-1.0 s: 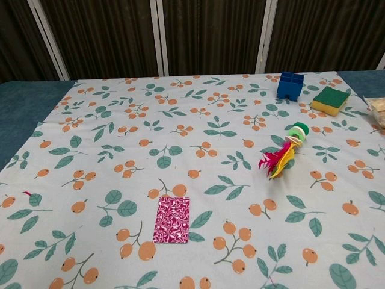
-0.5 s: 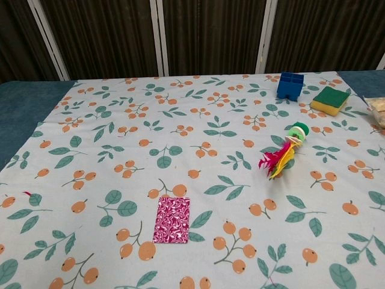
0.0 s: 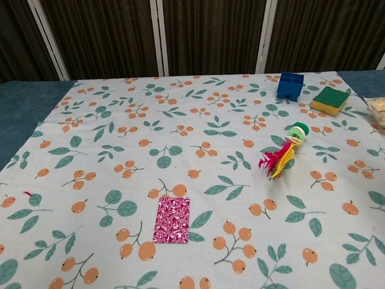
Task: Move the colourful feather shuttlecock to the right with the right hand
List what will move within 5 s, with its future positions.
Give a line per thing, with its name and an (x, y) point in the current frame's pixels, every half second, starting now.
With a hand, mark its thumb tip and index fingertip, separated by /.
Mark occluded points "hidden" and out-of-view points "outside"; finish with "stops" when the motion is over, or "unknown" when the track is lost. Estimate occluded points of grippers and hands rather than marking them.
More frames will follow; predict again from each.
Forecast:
colourful feather shuttlecock: (285, 150) (285, 150) (285, 150) (285, 150) (284, 150) (286, 150) (286, 147) (285, 143) (285, 118) (316, 104) (326, 114)
right robot hand: outside (304, 146)/(294, 121) (282, 172)/(276, 154) (281, 174)/(274, 155) (279, 179)/(267, 155) (273, 176)/(268, 160) (272, 168)/(268, 157) (269, 157)/(265, 148) (275, 102)/(270, 92) (319, 72)/(319, 62) (329, 81)/(327, 74)

